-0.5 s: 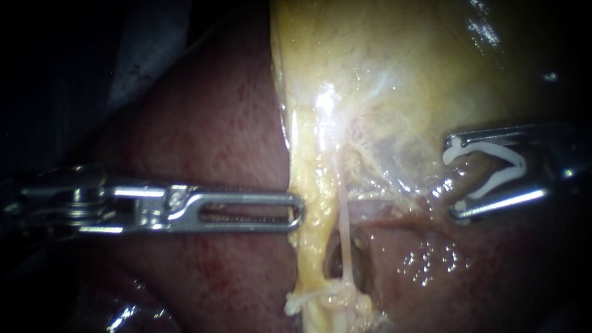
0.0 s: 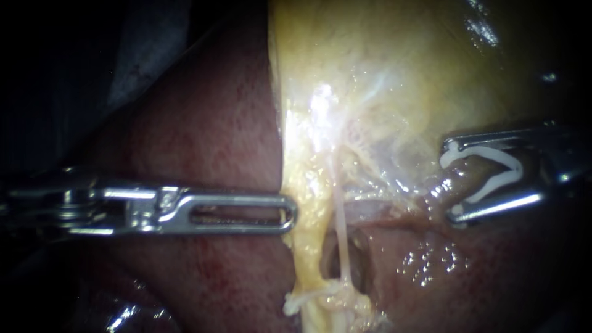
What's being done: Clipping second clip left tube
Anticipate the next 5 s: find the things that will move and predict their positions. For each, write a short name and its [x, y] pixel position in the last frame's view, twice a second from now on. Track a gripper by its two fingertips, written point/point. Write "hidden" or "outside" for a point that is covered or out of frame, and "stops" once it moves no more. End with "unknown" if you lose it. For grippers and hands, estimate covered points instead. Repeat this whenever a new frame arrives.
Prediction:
white surgical clip: [482, 177] [466, 192] [450, 208] [416, 227] [369, 249] [322, 270] [296, 284] [287, 287] [280, 285] stops
yellowish tissue tube: [309, 231] [299, 232] [288, 233] [284, 234] stops
left gripper: [295, 214]/[292, 210] [281, 216]/[278, 212] [267, 219]/[265, 215] [262, 220]/[260, 216] [263, 221]/[261, 216] [264, 221]/[262, 216] [265, 222]/[262, 217] stops
right gripper: [444, 145]/[449, 220] [428, 161]/[433, 235] [412, 177]/[417, 250] [380, 199]/[382, 268] [337, 225]/[334, 287] [294, 252]/[286, 306] [270, 268]/[266, 316] [261, 272]/[258, 314] [255, 280]/[253, 299] stops

